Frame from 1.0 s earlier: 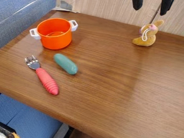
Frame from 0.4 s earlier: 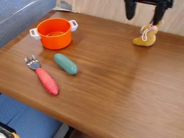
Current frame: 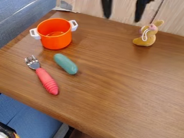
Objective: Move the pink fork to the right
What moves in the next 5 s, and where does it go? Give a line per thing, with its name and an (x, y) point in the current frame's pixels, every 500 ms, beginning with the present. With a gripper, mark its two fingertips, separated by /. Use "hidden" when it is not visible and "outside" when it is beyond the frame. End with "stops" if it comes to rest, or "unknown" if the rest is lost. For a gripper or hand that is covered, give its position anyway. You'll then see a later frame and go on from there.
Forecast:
pink-handled fork: (43, 75) (43, 75) (43, 75) (43, 75) (46, 75) (56, 73) (56, 73) (65, 78) (89, 68) (126, 63) (159, 66)
teal toy cucumber: (66, 64) (66, 64) (66, 64) (66, 64) (72, 62) (86, 59) (89, 58) (89, 58) hidden (89, 58) (89, 58)
black robot gripper: (108, 18)/(137, 22) (81, 51)/(113, 49) (58, 71)/(86, 65) (45, 82)/(73, 75) (47, 87)/(72, 80) (48, 86)/(69, 79) (51, 85)/(66, 81) (60, 91)/(76, 87) (83, 84)/(101, 79) (122, 78)/(140, 73) (155, 80)/(172, 75)

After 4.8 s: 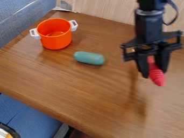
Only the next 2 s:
pink-handled fork: (150, 63) (170, 67) (179, 63) (163, 49) (143, 45)
tan plush bunny: (148, 34) (148, 34) (148, 34) (145, 35) (129, 33)
black robot gripper: (146, 78)/(164, 73) (165, 80)/(181, 77) (175, 74)/(183, 71) (158, 60)/(171, 57) (138, 55)/(152, 52)

